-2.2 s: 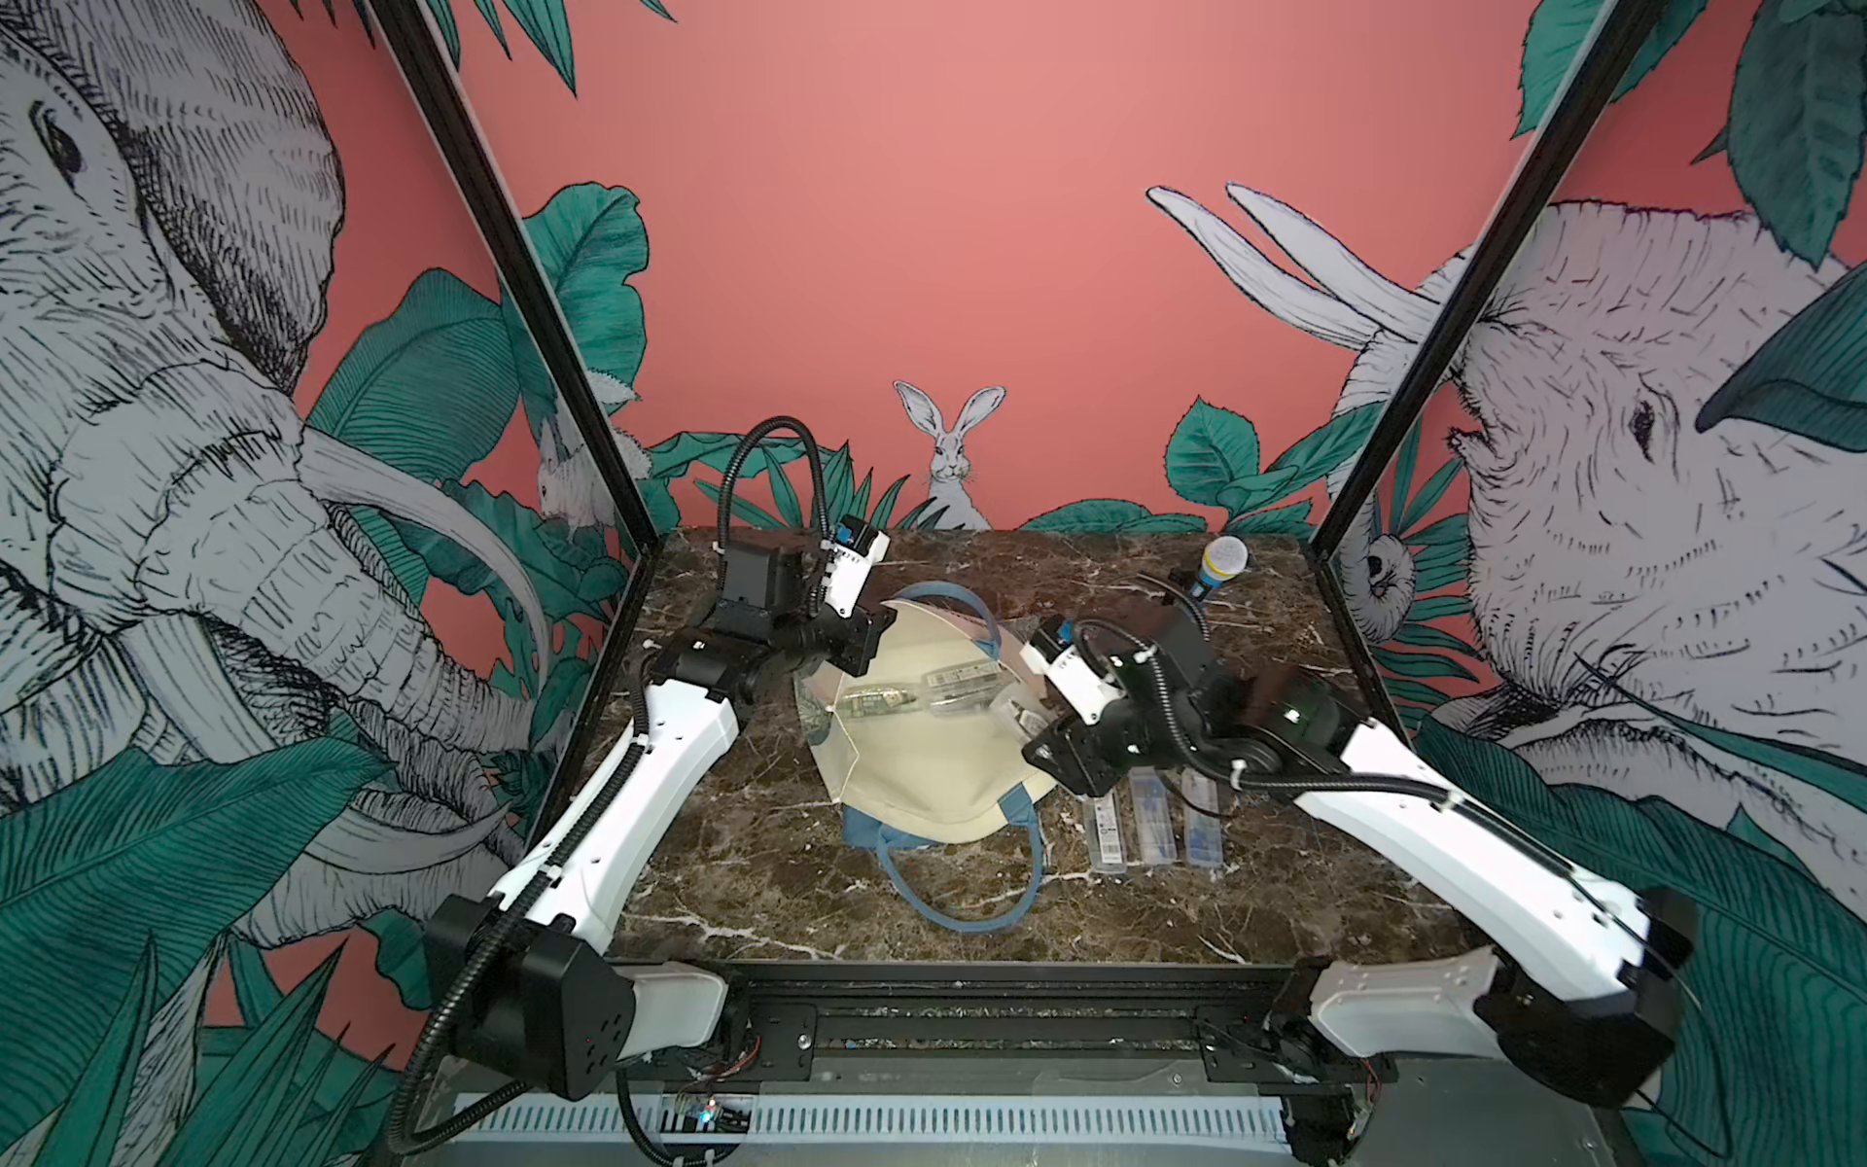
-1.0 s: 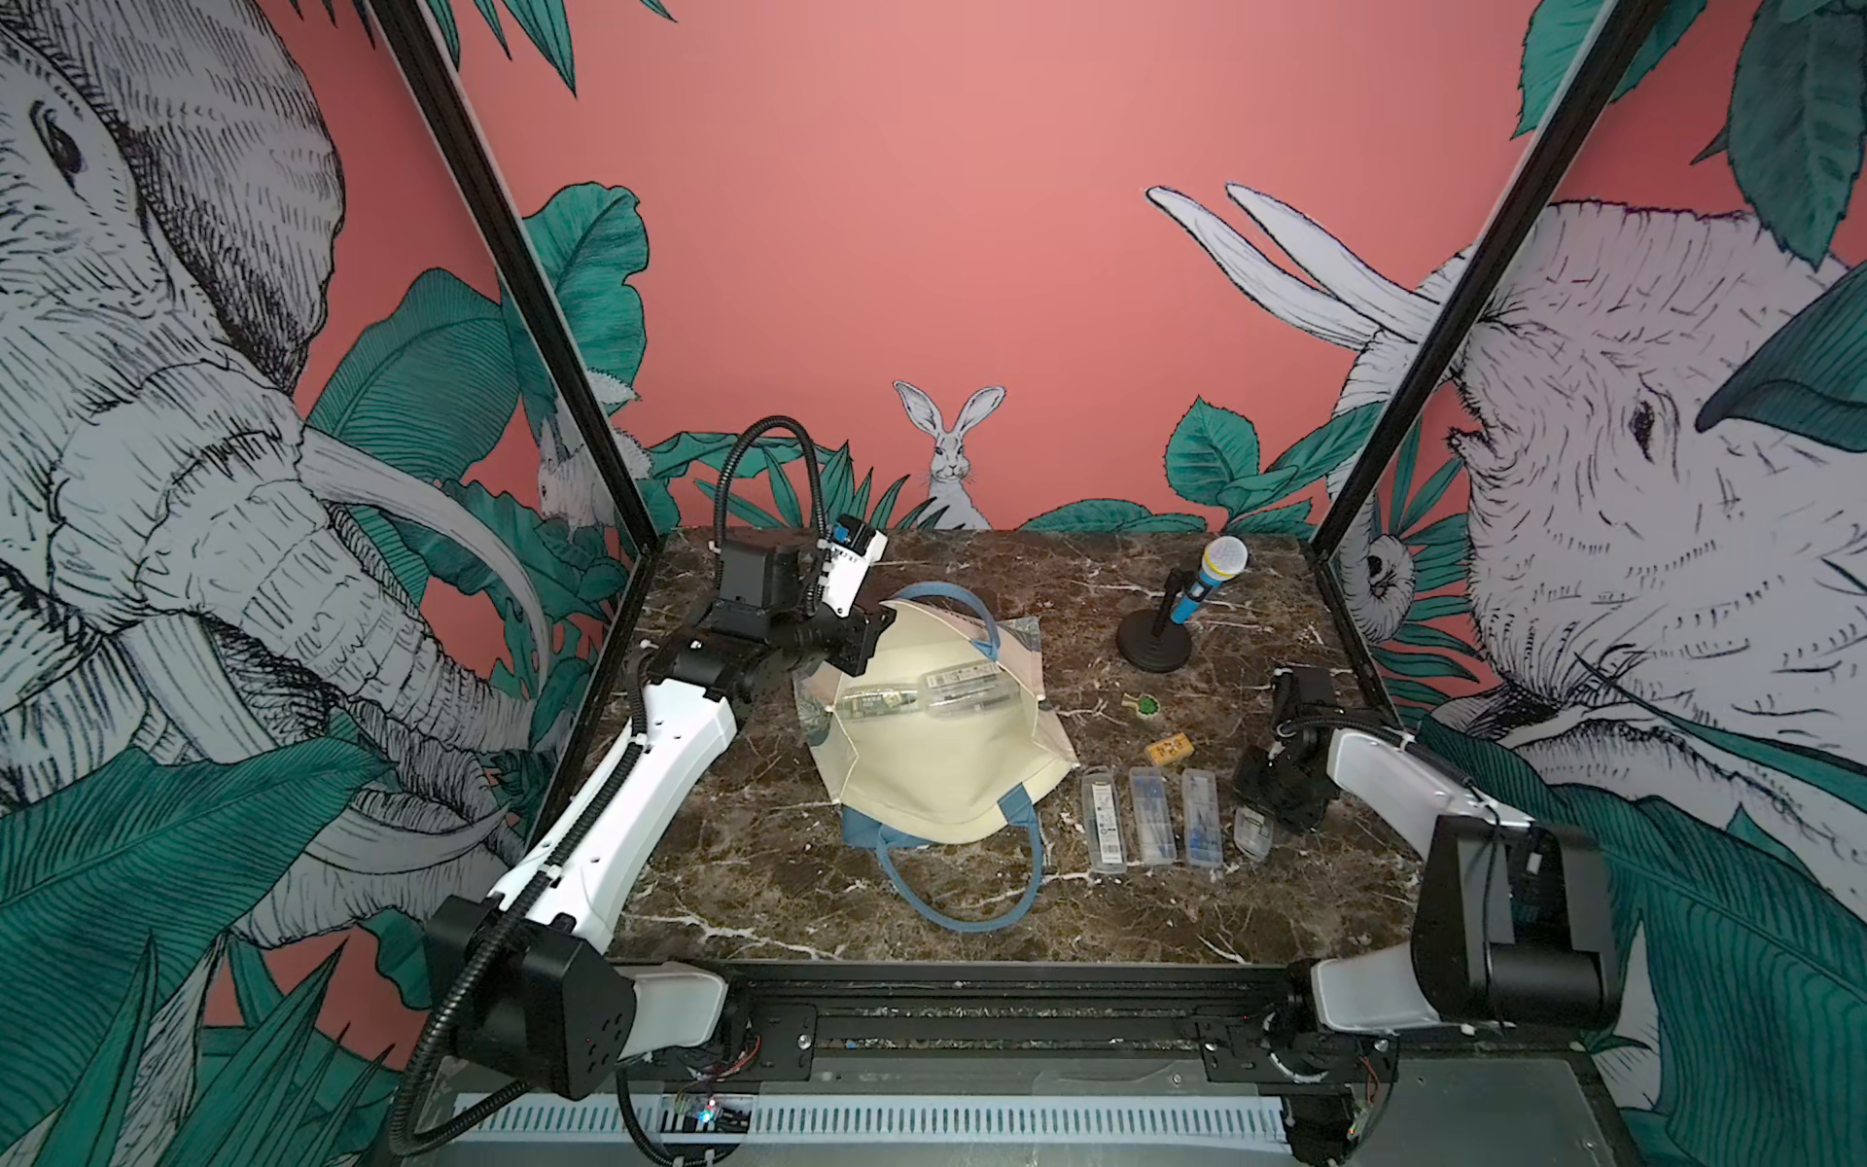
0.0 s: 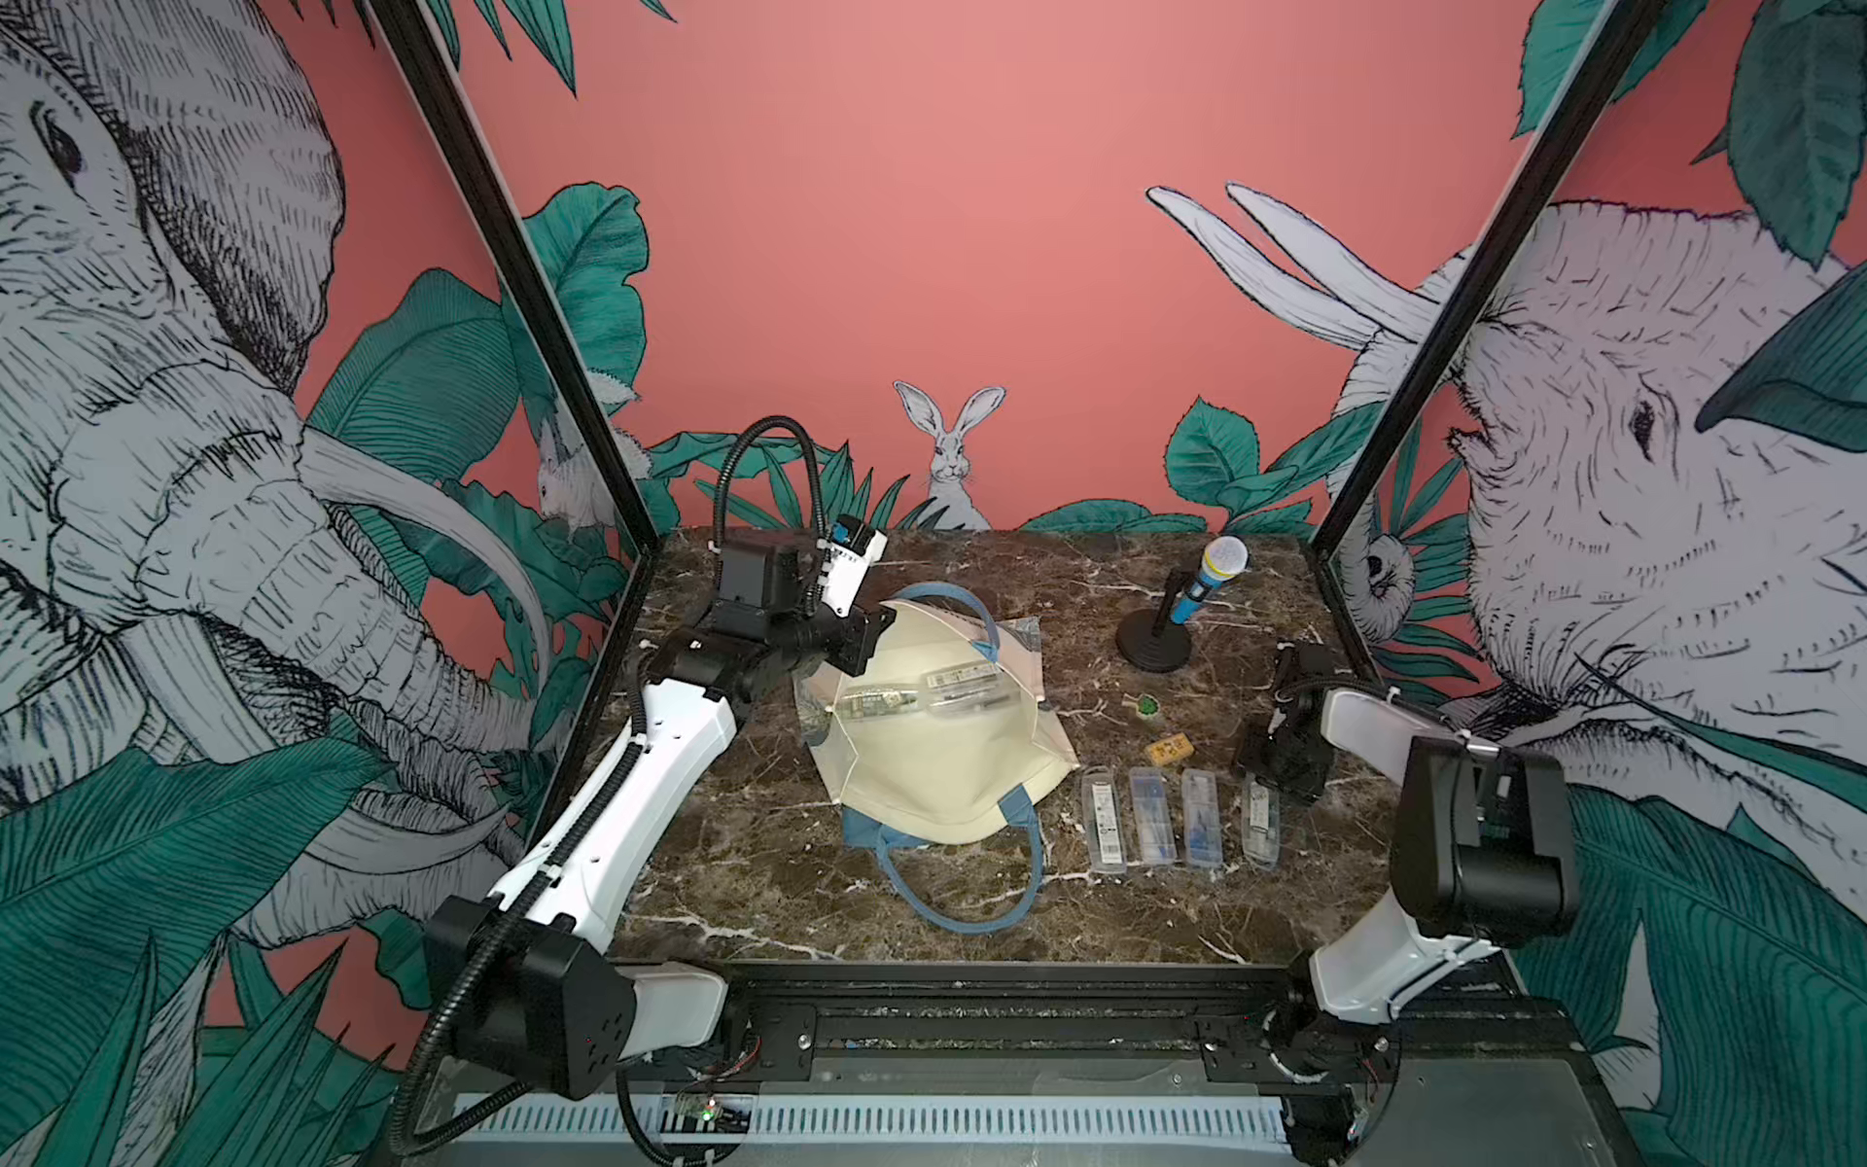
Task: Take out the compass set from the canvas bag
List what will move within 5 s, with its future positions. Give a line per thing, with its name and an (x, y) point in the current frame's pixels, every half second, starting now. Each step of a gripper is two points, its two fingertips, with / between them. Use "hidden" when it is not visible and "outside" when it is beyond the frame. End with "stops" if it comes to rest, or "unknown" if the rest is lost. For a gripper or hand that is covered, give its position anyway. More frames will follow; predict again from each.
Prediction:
robot's right gripper: (1237, 768)/(1276, 787) (1237, 768)/(1268, 782) (1225, 770)/(1261, 784) (1178, 716)/(1218, 715) (971, 765)/(981, 728) (936, 745)/(938, 700) (928, 693)/(946, 643) (928, 708)/(948, 676) (919, 729)/(937, 709) (940, 732)/(967, 682) (936, 714)/(961, 686)

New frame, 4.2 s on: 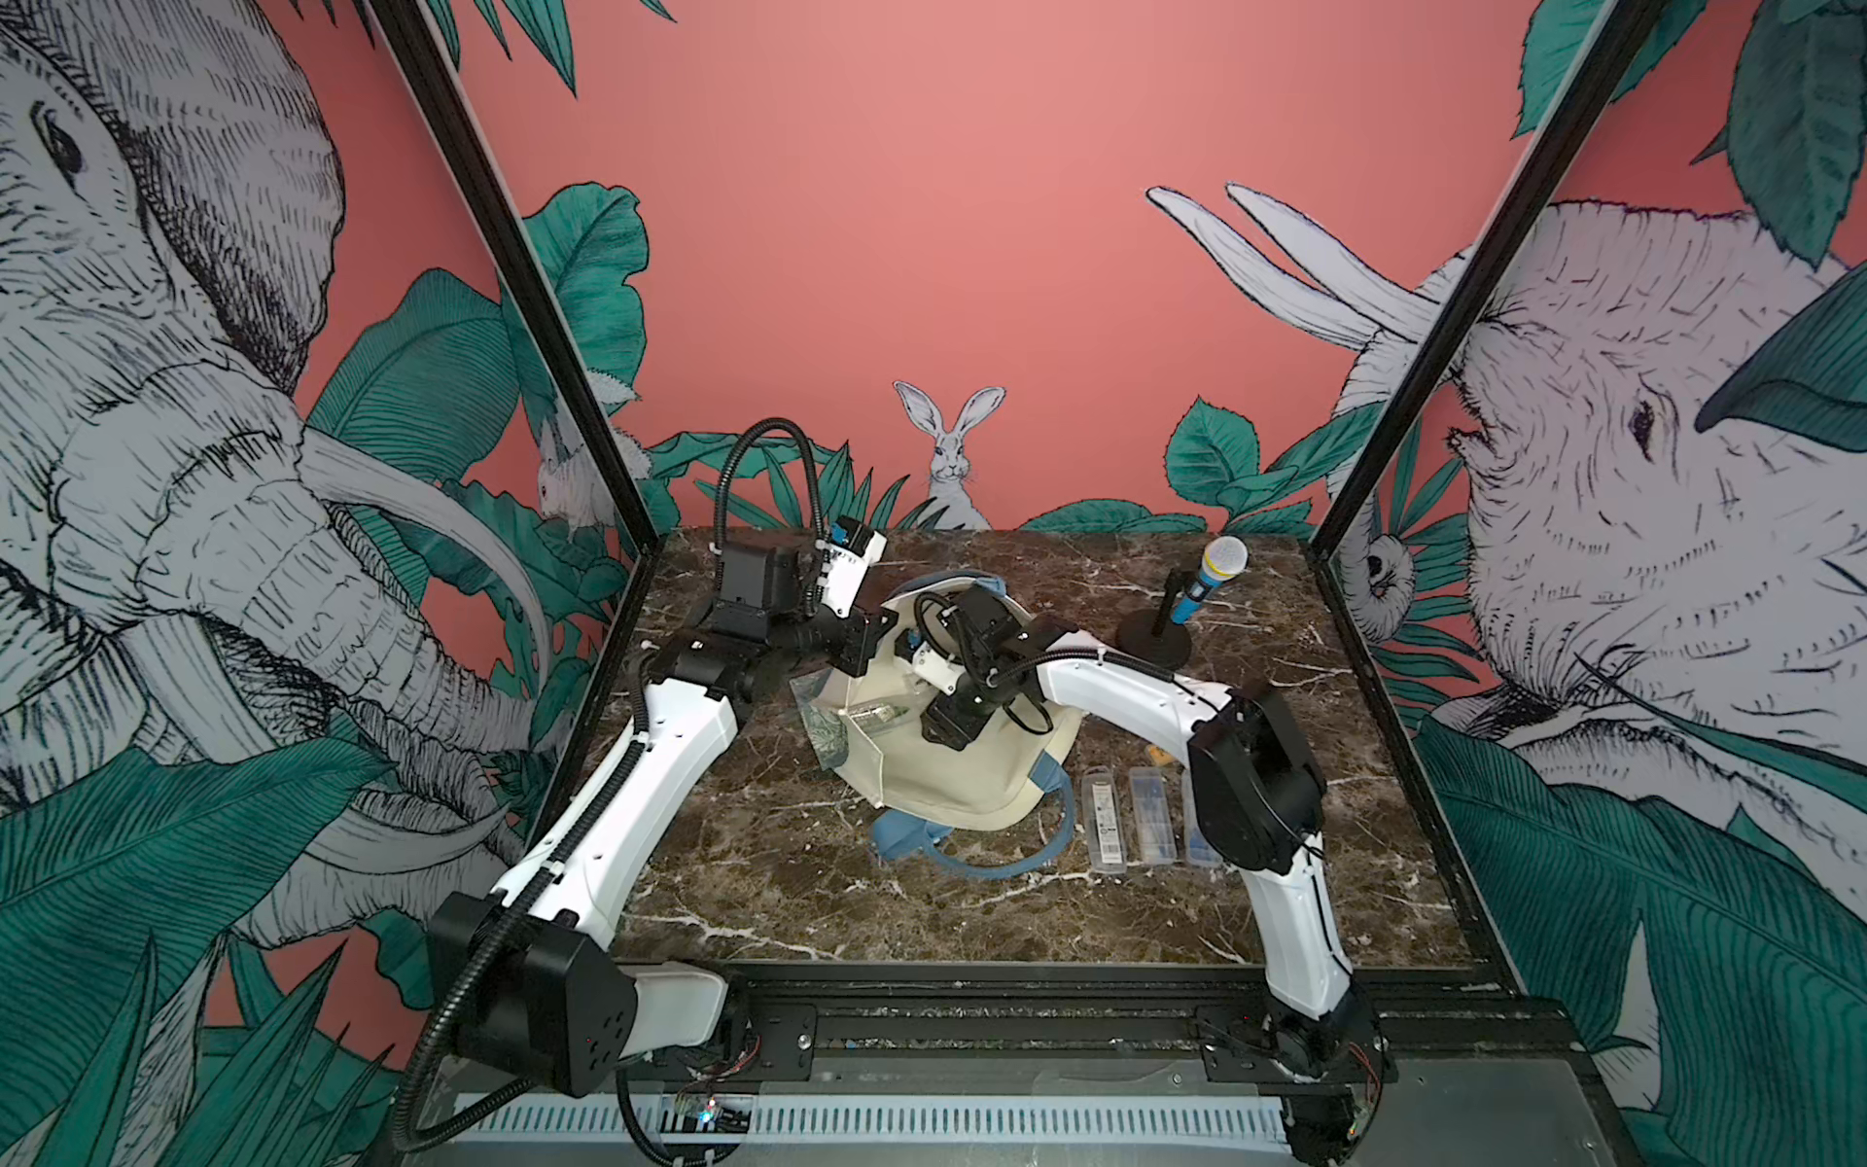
cream canvas bag with blue handles: (936, 724) (939, 723) (942, 722) (945, 721) (944, 720) (943, 719) (941, 720) (935, 728) (933, 724) (923, 716) (888, 710)
clear compass set case: hidden hidden hidden hidden hidden hidden (951, 723) (931, 734) (928, 731) (948, 720) (1023, 733)
clear compass set case: (887, 709) (890, 708) (893, 707) (896, 706) (896, 701) (896, 696) (894, 691) (888, 693) (884, 695) (879, 691) (853, 691)
robot's left gripper: (897, 618)/(899, 619) (898, 619)/(900, 620) (898, 617)/(901, 618) (901, 619)/(904, 620) (901, 620)/(903, 621) (902, 615)/(905, 617) (902, 616)/(905, 617) (900, 615)/(903, 616) (897, 614)/(900, 615) (891, 611)/(893, 612) (835, 597)/(838, 598)
robot's right gripper: (922, 735)/(946, 704) (942, 717)/(972, 670) (927, 729)/(948, 708) (928, 740)/(948, 691) (929, 735)/(950, 686) (923, 723)/(940, 697) (899, 716)/(929, 691) (910, 697)/(918, 690) (921, 695)/(929, 688) (920, 713)/(928, 706) (986, 722)/(993, 714)

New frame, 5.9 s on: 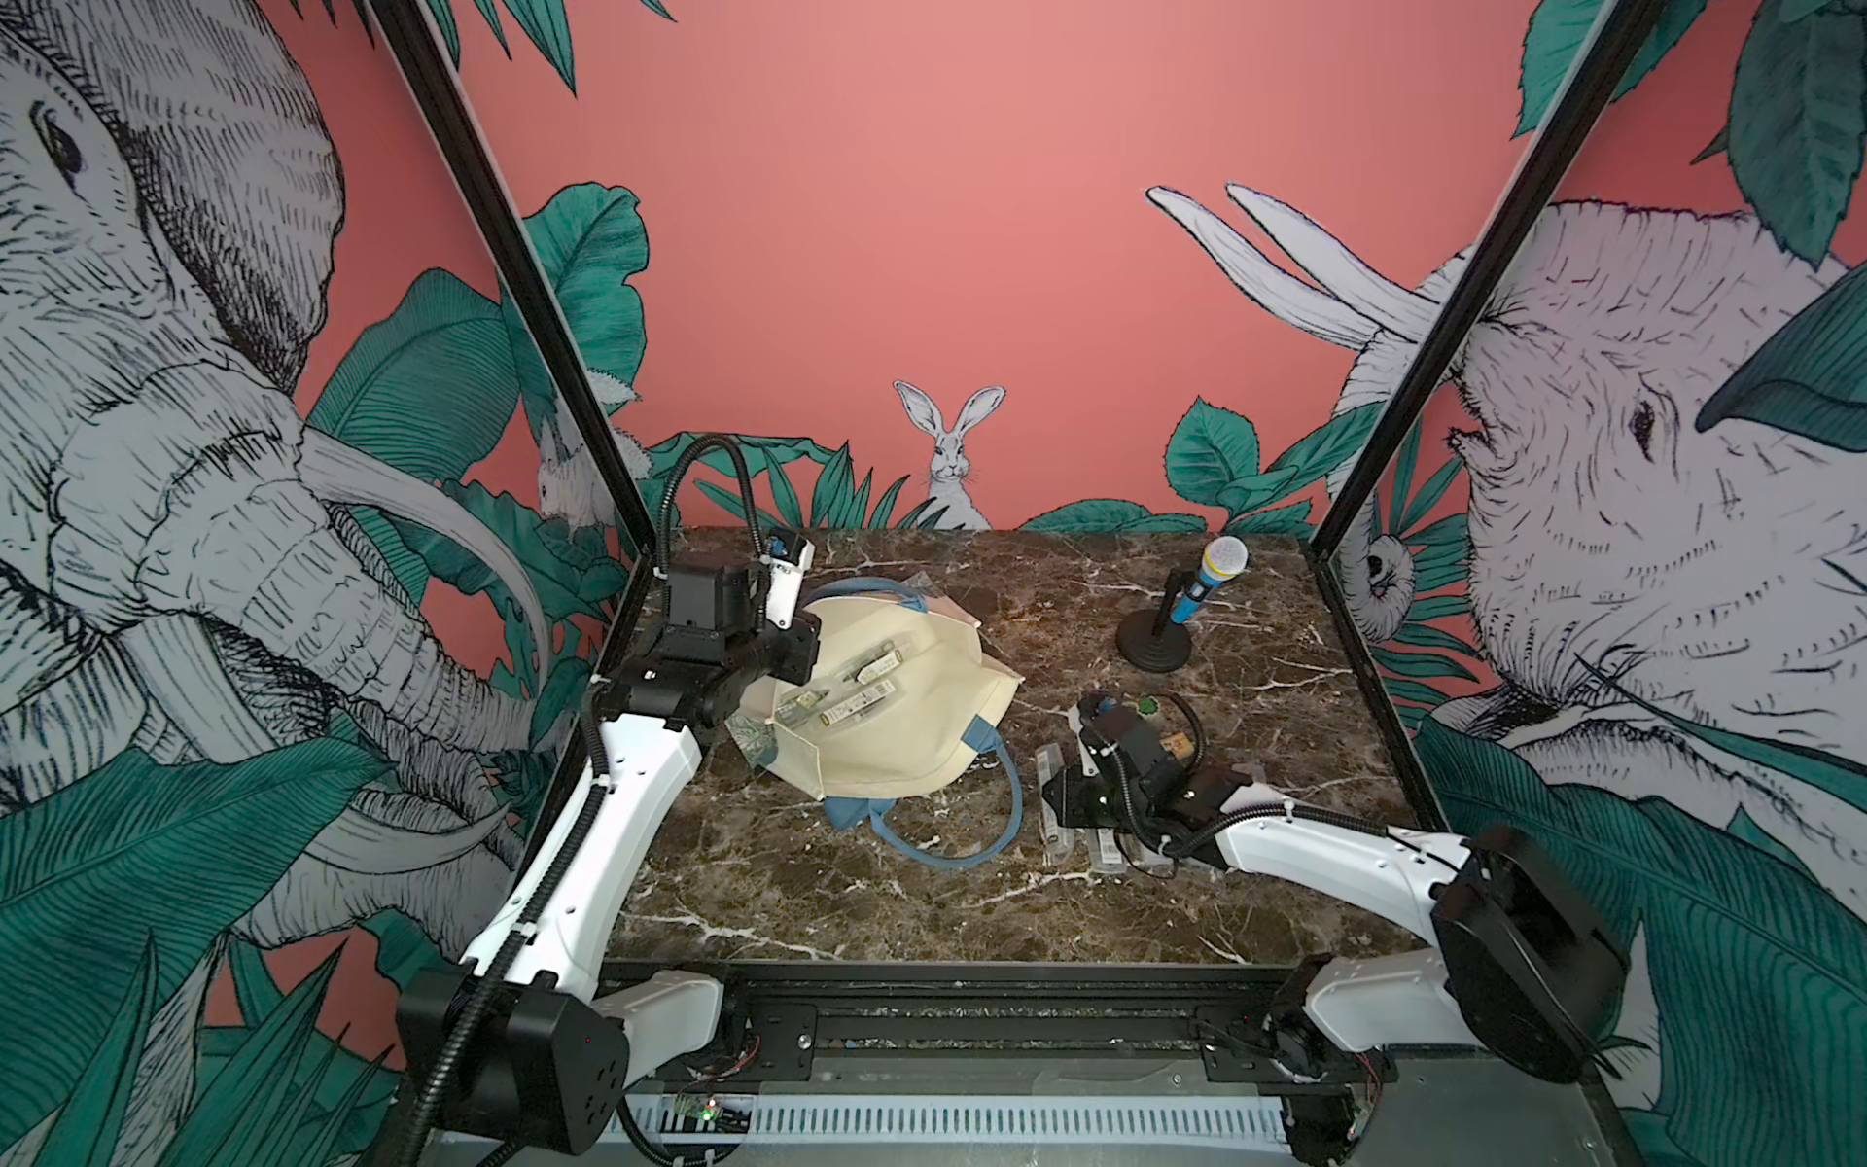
clear compass set case: (861, 700) (858, 703) (858, 703) (866, 706) (869, 711) (862, 715) (859, 718) (863, 718) (873, 717) (907, 714) (975, 711)
robot's right gripper: (1043, 792)/(1053, 793) (1041, 801)/(1053, 803) (1047, 808)/(1070, 812) (1044, 774)/(1072, 772) (907, 774)/(915, 740) (868, 752)/(862, 710) (866, 738)/(870, 696) (867, 749)/(881, 716) (870, 755)/(884, 733) (895, 747)/(913, 724) (983, 719)/(1006, 699)

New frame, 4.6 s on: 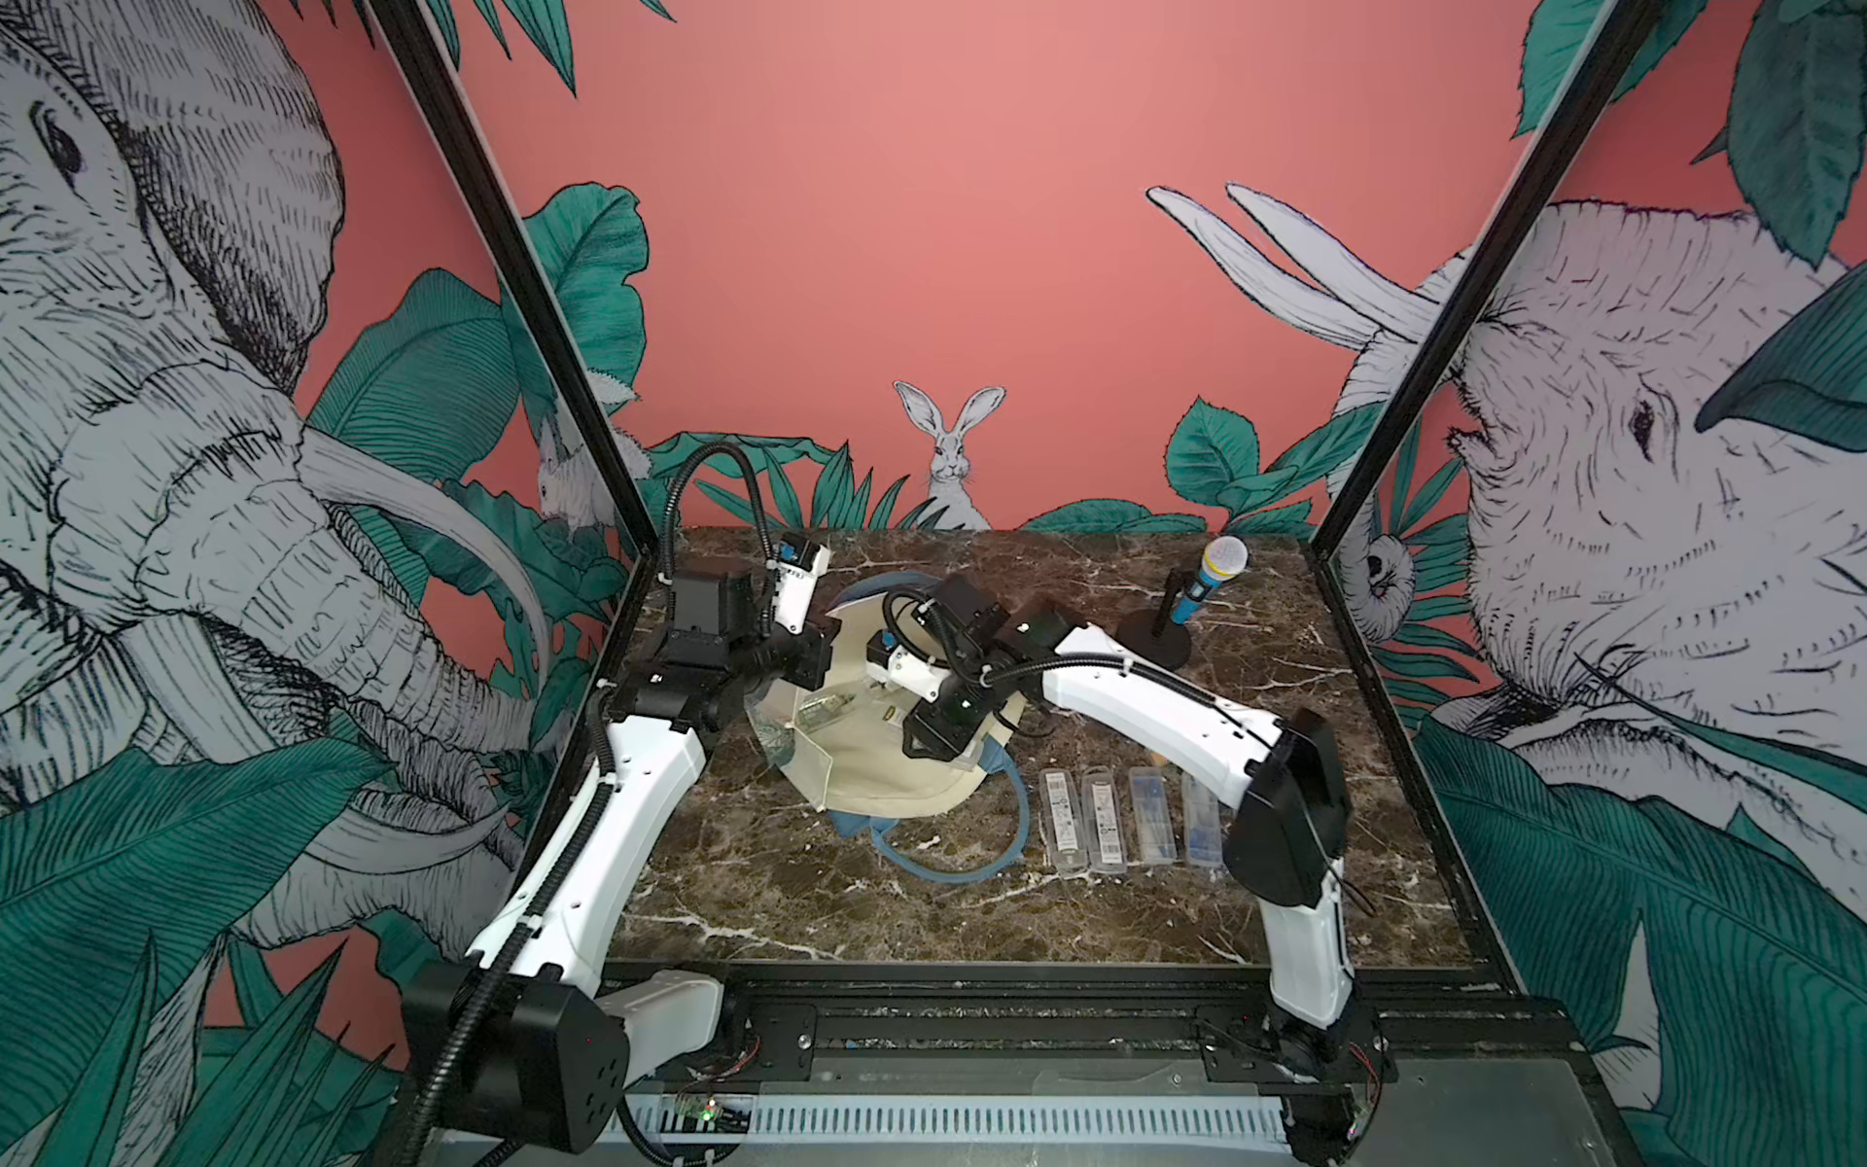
clear compass set case: (919, 712) (996, 711) (1073, 709) (1103, 716) stops
robot's right gripper: (903, 753)/(921, 730) (1024, 670)/(1052, 659) (1062, 686)/(1091, 691) (1081, 702)/(1109, 707) (1082, 706)/(1116, 711) (1070, 672)/(1108, 664) (903, 774)/(901, 727) (836, 753)/(829, 708) (825, 723)/(828, 672) (825, 729)/(834, 702) (826, 751)/(840, 730)

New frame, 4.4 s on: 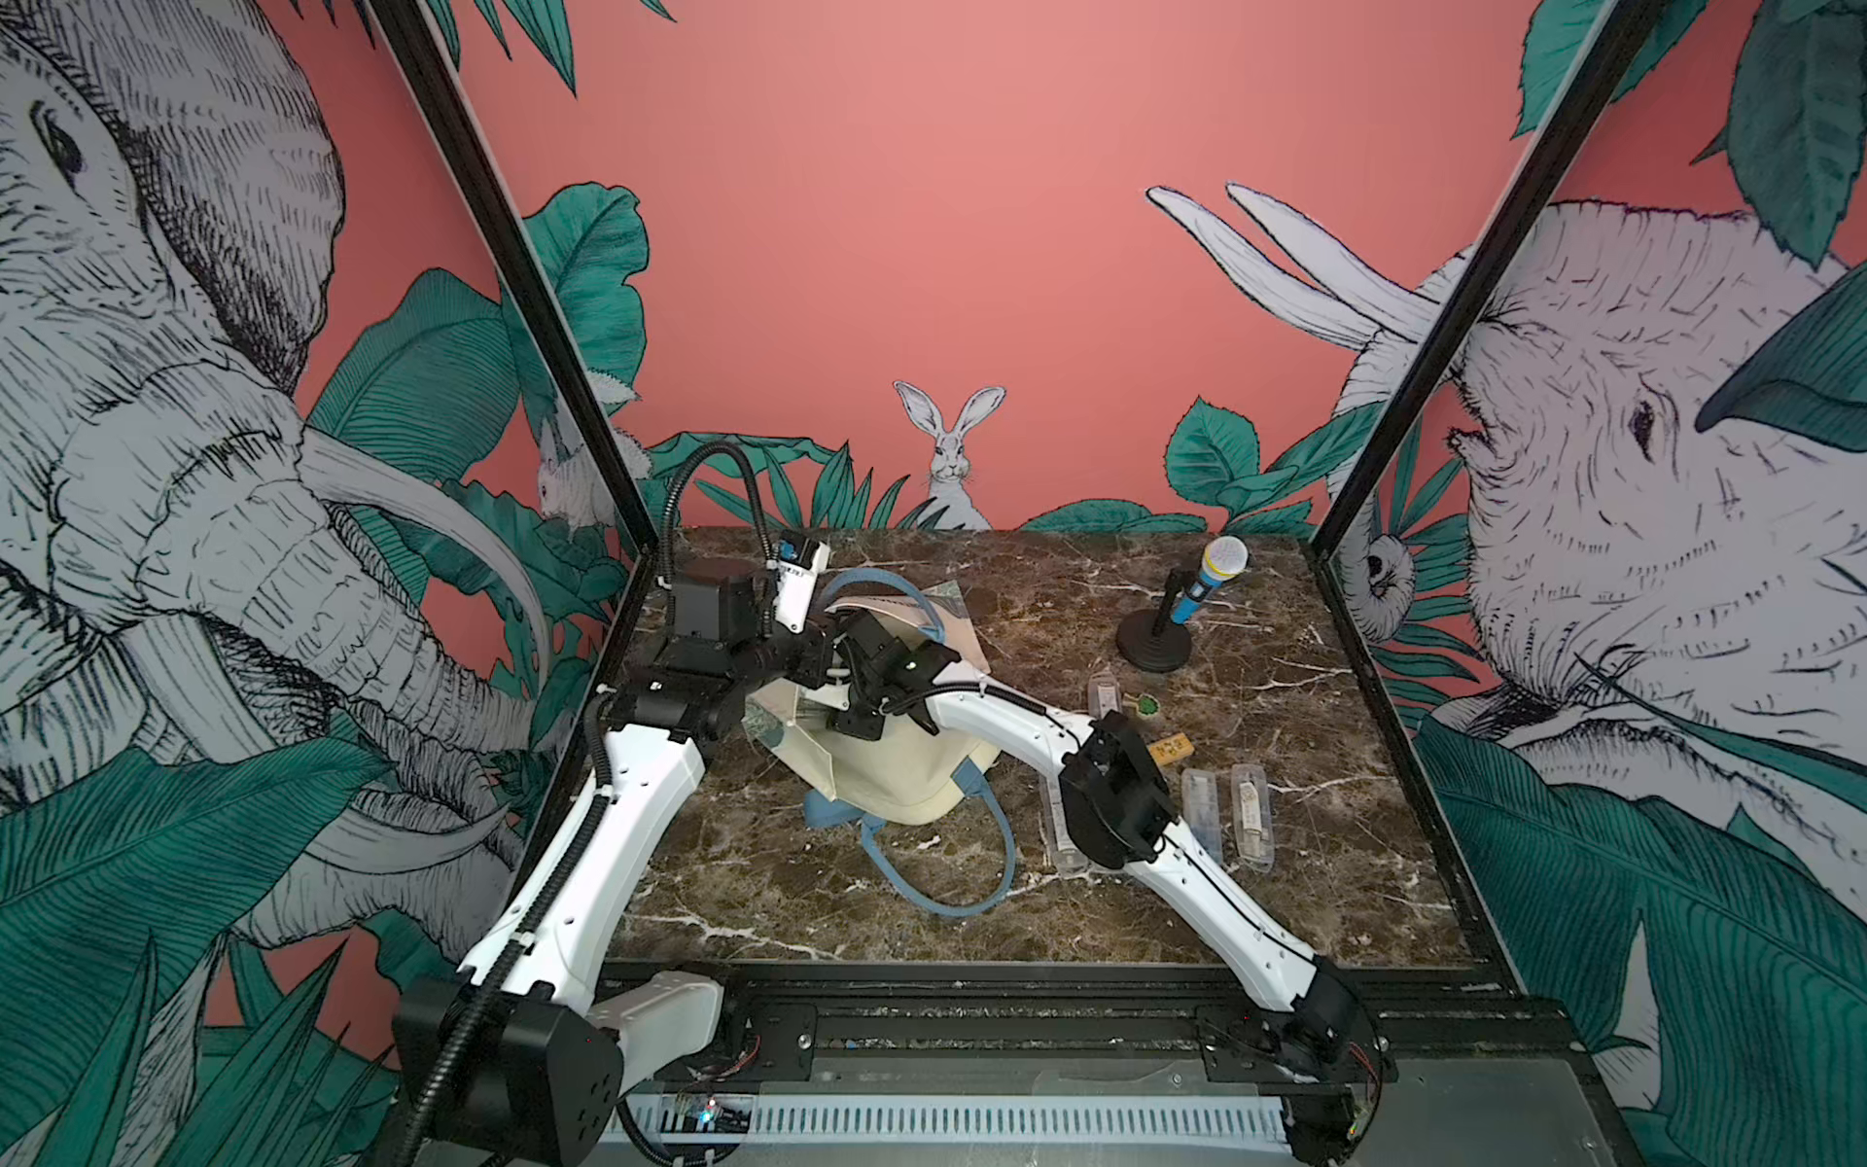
clear compass set case: (831, 709) (837, 705) (843, 701) (849, 697) (899, 691) (1010, 649) (1068, 676) (1063, 708) (1066, 722) (1068, 724) hidden
robot's right gripper: (824, 724)/(832, 692) (827, 749)/(840, 727) (824, 747)/(842, 730) (842, 750)/(862, 734) (899, 736)/(922, 718) (1048, 672)/(1079, 660) (1056, 706)/(1085, 706) (1047, 720)/(1075, 723) (1051, 732)/(1079, 735) (1049, 733)/(1085, 737) (1017, 753)/(1033, 727)

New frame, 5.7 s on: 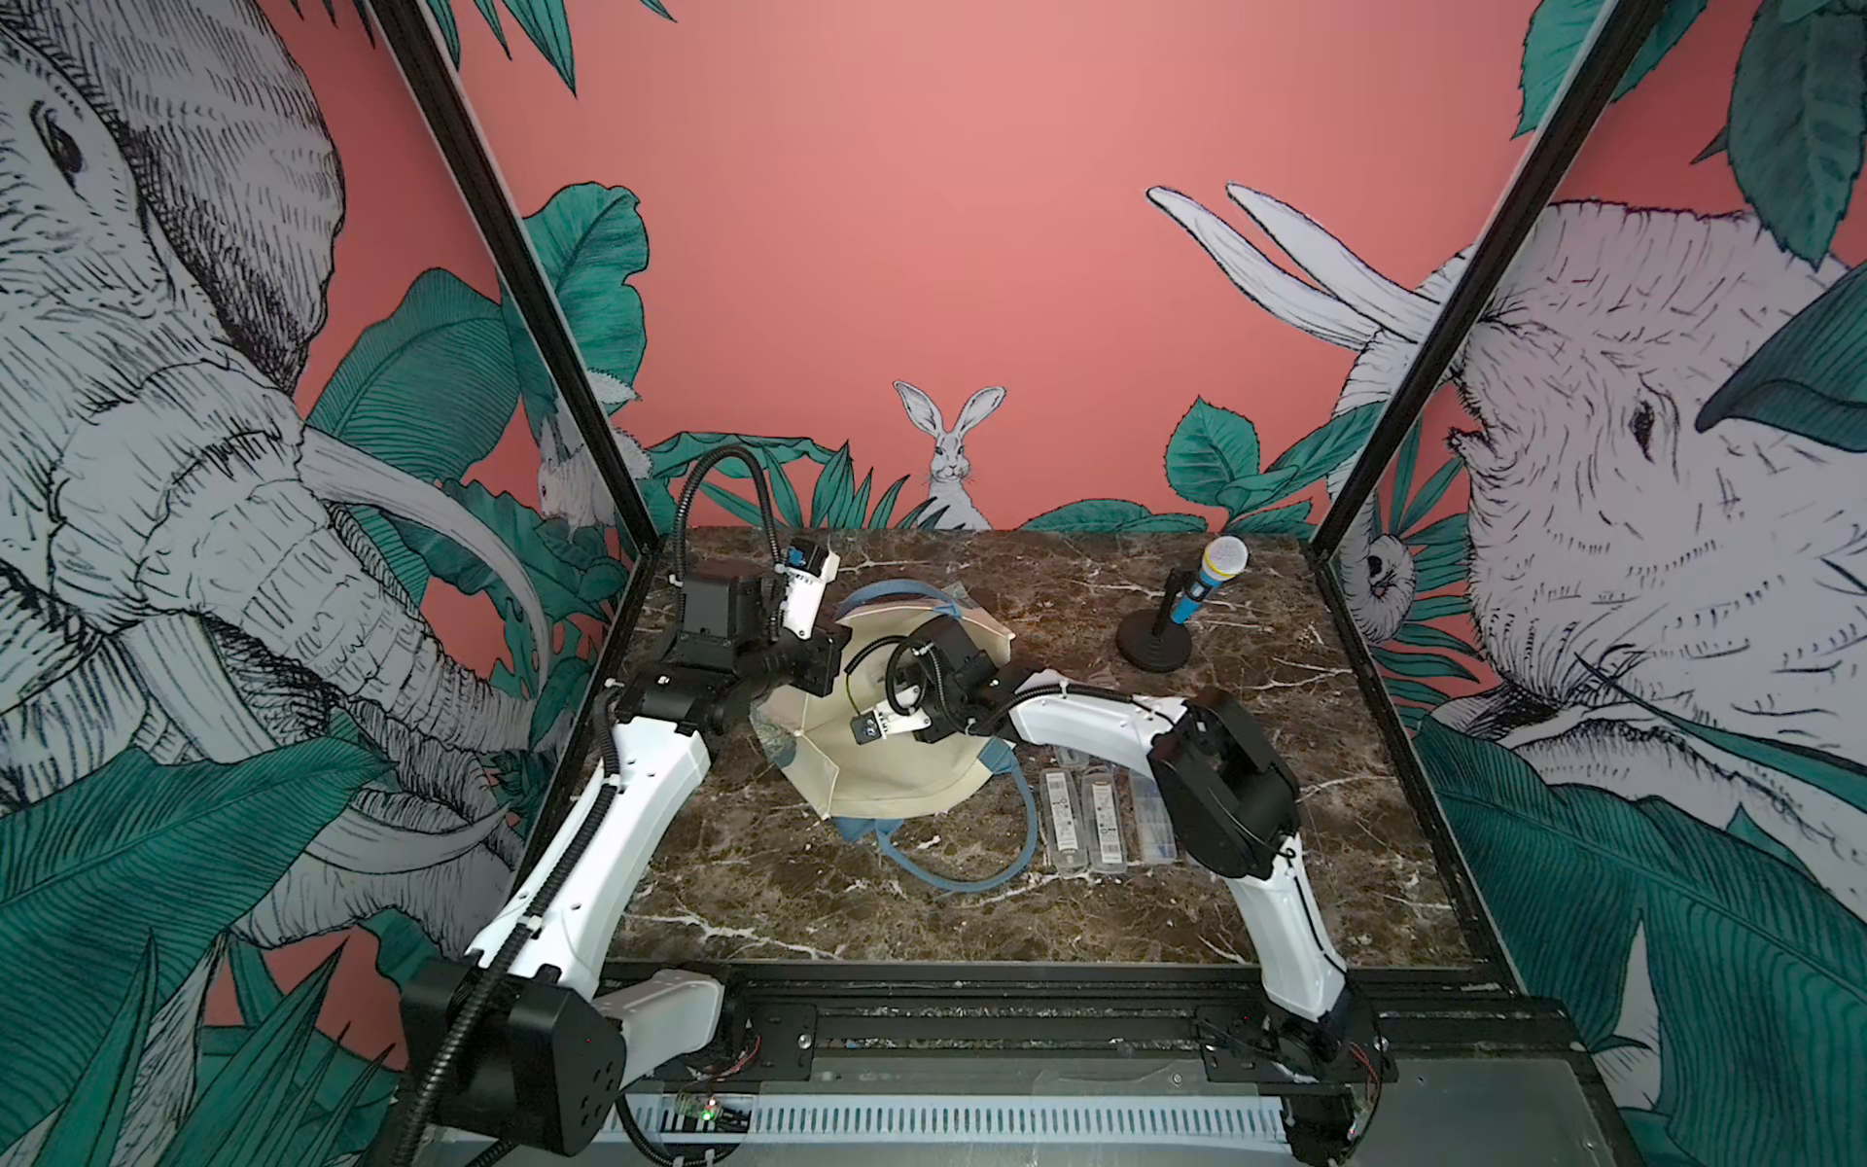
cream canvas bag with blue handles: (890, 724) (892, 721) (892, 714) (891, 708) (892, 718) (895, 721) (885, 708) (859, 700) (828, 705) stops
clear compass set case: (899, 677) hidden hidden hidden (915, 738) (924, 737) (945, 718) (981, 707) (1019, 716) stops
robot's left gripper: (852, 633)/(854, 634) (857, 636)/(860, 637) (851, 630)/(854, 632) (851, 624)/(854, 625) (853, 632)/(856, 633) (854, 634)/(857, 635) (845, 625)/(847, 626) (798, 619)/(801, 619) (752, 621)/(756, 621) stops
robot's right gripper: (901, 716)/(891, 681) (882, 688)/(876, 651) (876, 689)/(882, 661) (857, 707)/(872, 684) (871, 737)/(903, 717) (894, 745)/(921, 727) (902, 727)/(927, 712) (960, 665)/(988, 652) (1009, 685)/(1037, 687) (998, 696)/(1025, 699) (1003, 706)/(1040, 707)

